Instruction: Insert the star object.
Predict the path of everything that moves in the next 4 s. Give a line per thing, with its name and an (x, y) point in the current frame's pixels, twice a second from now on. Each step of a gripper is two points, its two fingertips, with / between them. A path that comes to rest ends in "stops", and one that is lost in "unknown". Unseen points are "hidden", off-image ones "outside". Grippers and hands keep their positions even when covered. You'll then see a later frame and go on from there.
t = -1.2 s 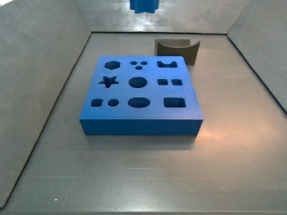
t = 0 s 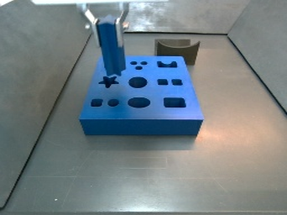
blue star peg: (112, 47) (111, 53) (109, 59) (108, 62) (106, 62) (105, 62) (108, 65) (108, 72) (107, 75)
robot gripper: (99, 47)/(121, 46) (98, 54)/(119, 53) (98, 61)/(118, 60) (96, 63)/(116, 63) (94, 62)/(113, 64) (92, 60)/(110, 64) (95, 62)/(111, 68) (96, 67)/(110, 74) (96, 70)/(109, 77)

